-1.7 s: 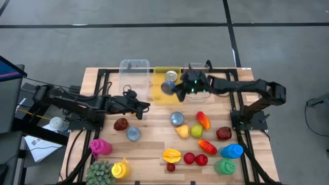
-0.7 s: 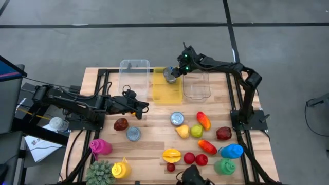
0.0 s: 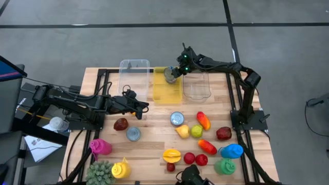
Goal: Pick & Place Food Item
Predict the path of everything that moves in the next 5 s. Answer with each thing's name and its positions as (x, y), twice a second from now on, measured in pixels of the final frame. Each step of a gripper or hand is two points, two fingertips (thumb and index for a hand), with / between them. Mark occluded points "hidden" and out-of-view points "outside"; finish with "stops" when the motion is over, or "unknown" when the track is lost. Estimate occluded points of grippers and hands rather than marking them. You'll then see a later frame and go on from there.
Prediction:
silver tin can: (134, 134) (134, 134) (134, 134) (134, 134) (134, 135) (142, 136) (157, 119) (160, 115) stops
human hand: outside outside outside (300, 31)/(296, 33) (314, 6)/(310, 8) outside outside outside outside outside outside
robot's left gripper: (149, 104)/(149, 104) (149, 104)/(149, 104) (149, 104)/(149, 104) (143, 116)/(143, 116) (133, 135)/(133, 135) (141, 141)/(141, 141) (159, 120)/(159, 120) (156, 114)/(156, 114) (156, 118)/(156, 118) (152, 124)/(152, 124) (156, 116)/(156, 116)
robot's right gripper: (171, 74)/(174, 73) (172, 73)/(175, 71) (173, 70)/(178, 66) (179, 74)/(183, 67) (192, 80)/(196, 72) (196, 83)/(200, 76) (198, 83)/(202, 75) (194, 85)/(198, 78) (194, 87)/(197, 79) (190, 93)/(193, 86) (188, 97)/(191, 90)

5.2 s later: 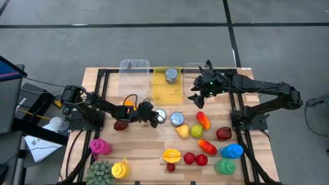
silver tin can: (159, 116) (157, 119) (157, 121) (158, 121) (158, 121) (159, 124) (159, 123) (157, 121) (156, 120) (159, 120) (161, 119)
robot's left gripper: (159, 114)/(159, 114) (153, 123)/(153, 123) (153, 124)/(153, 124) (154, 124)/(154, 124) (154, 124)/(154, 124) (154, 124)/(154, 124) (154, 124)/(154, 124) (154, 124)/(154, 124) (150, 125)/(150, 125) (150, 116)/(150, 116) (152, 119)/(152, 119)
robot's right gripper: (188, 97)/(191, 90) (188, 98)/(191, 90) (172, 117)/(171, 108) (164, 125)/(160, 112) (160, 124)/(158, 113) (161, 128)/(157, 118) (164, 130)/(160, 120) (161, 126)/(157, 116) (161, 123)/(160, 122) stops

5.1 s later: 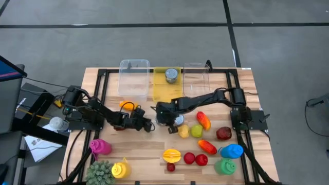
robot's left gripper: (150, 120)/(150, 120) (151, 120)/(151, 120) (156, 123)/(156, 123) (160, 125)/(160, 125) (159, 122)/(159, 122) (161, 118)/(161, 118) stops
robot's right gripper: (164, 122)/(164, 122) (167, 112)/(167, 112) (170, 114)/(170, 114) (168, 116)/(168, 116) (167, 117)/(167, 117) (165, 121)/(165, 121) (163, 119)/(163, 119) (163, 121)/(162, 117) (166, 126)/(162, 117) (166, 127)/(162, 119) (168, 125)/(166, 122)

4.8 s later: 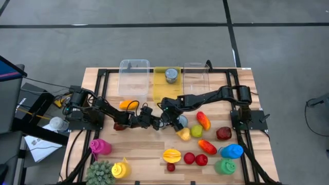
silver tin can: (164, 122) (168, 108) (165, 100) (161, 91) (162, 92) (162, 93) (161, 94) (163, 92) stops
robot's left gripper: (161, 119)/(161, 119) (159, 116)/(159, 116) (147, 100)/(147, 100) (141, 97)/(141, 97) stops
robot's right gripper: (166, 125)/(164, 121) (169, 110)/(167, 106) (165, 87)/(166, 84) (161, 92)/(162, 89) (161, 93)/(162, 90) (161, 94)/(162, 92) (161, 95)/(162, 91) (160, 88)/(162, 83) (176, 101)/(176, 97) (185, 117)/(185, 114) (186, 119)/(189, 114)

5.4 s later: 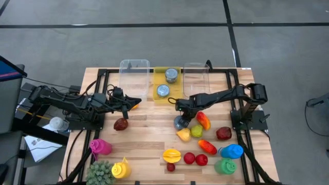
silver tin can: (180, 122) (180, 120) (178, 114) (174, 99) (173, 93) stops
robot's left gripper: (141, 100)/(141, 100) (141, 100)/(141, 100) (141, 100)/(141, 100) (141, 100)/(141, 100) (141, 100)/(141, 100) (141, 100)/(141, 100) (141, 100)/(141, 100) (140, 97)/(140, 97) (138, 93)/(138, 94) (137, 88)/(138, 91) (137, 87)/(138, 90)
robot's right gripper: (185, 119)/(186, 118) (184, 114)/(184, 114) (183, 108)/(183, 108) (177, 93)/(177, 93) (176, 87)/(176, 87) (177, 90)/(177, 90) (174, 87)/(176, 83) (198, 92)/(202, 88) (216, 126)/(220, 120) (214, 127)/(217, 122) (215, 127)/(217, 121)

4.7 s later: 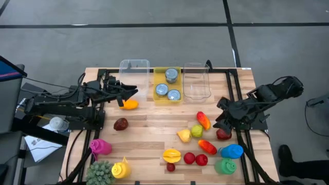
robot's right gripper: (213, 126)/(216, 121) (216, 129)/(217, 123) (221, 137)/(222, 130) (235, 147)/(238, 139) (240, 150)/(243, 143) (239, 152)/(243, 145) (239, 151)/(243, 144) (238, 149)/(242, 142) (239, 151)/(243, 143) (238, 153)/(242, 146) (239, 151)/(241, 147)

